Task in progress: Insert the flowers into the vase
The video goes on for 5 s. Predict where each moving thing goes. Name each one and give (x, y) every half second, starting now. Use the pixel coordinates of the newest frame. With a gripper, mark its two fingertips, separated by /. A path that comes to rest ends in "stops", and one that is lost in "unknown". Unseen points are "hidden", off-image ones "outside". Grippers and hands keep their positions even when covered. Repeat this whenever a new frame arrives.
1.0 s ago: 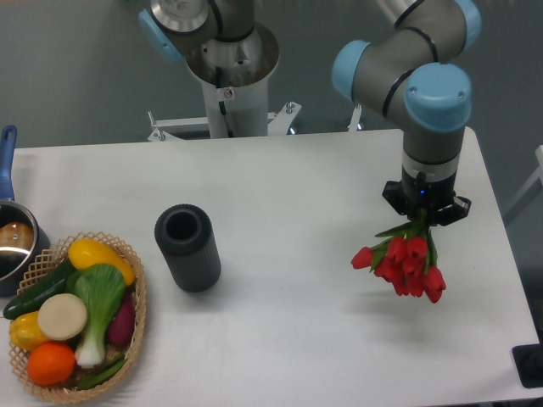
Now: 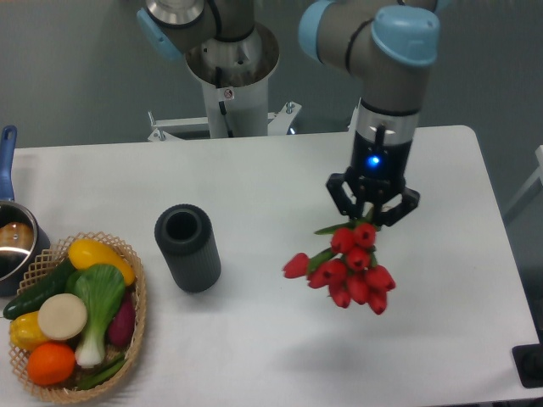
red tulip bouquet: (347, 263) (286, 248) (235, 225) (192, 183) (168, 161) (156, 169) (152, 183) (151, 196) (151, 206) (154, 210) (157, 214)
gripper: (363, 239)/(363, 239) (302, 236)/(302, 236) (254, 229)/(254, 229) (207, 190)/(207, 190) (176, 169)/(176, 169) (170, 182)/(170, 182) (161, 196)/(161, 196) (158, 202)/(157, 202) (166, 222)/(152, 204) (184, 232)/(150, 187) (208, 229)/(171, 187)

